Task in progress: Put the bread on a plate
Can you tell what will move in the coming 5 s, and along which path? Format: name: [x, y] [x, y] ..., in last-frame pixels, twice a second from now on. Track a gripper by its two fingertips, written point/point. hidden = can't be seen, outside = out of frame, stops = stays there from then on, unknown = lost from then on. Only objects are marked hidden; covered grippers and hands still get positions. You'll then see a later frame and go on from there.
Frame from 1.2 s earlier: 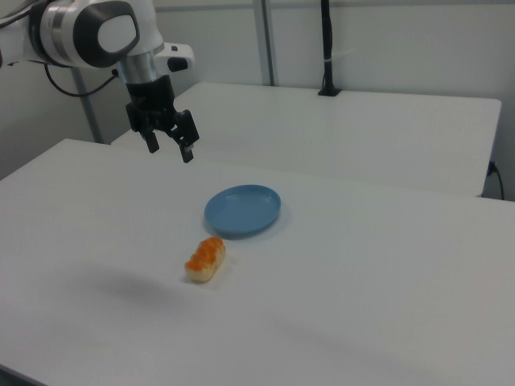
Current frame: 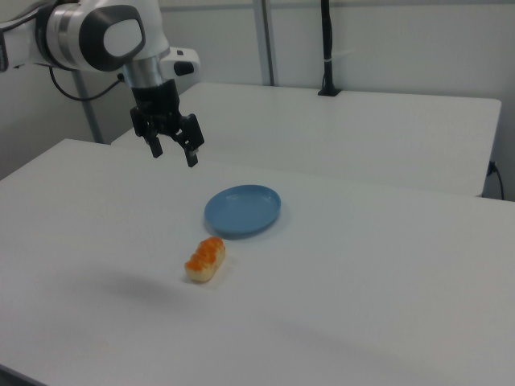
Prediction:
bread roll: [205, 259] [205, 259] [205, 259] [205, 259] [205, 258] [204, 258] [208, 238] [217, 222] [231, 212] [241, 205] [241, 206]
gripper: [194, 165]/[161, 157] [202, 198]/[170, 190] [213, 240]/[182, 231] [215, 259]/[183, 252] [219, 265]/[189, 259] [215, 268]/[197, 265] [217, 256]/[201, 254] [227, 213]/[211, 211] [244, 212]/[229, 211] [252, 210]/[237, 208] [250, 212]/[233, 210]

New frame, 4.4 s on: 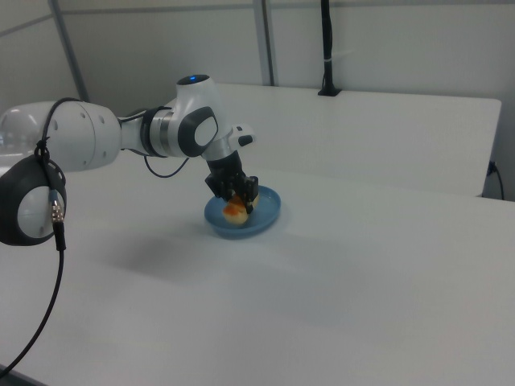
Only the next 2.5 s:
gripper: [251, 213]/[236, 211] [251, 210]/[235, 208] [253, 210]/[226, 205] [248, 189]/[221, 184] [220, 156]/[191, 150] [190, 159]/[160, 153]

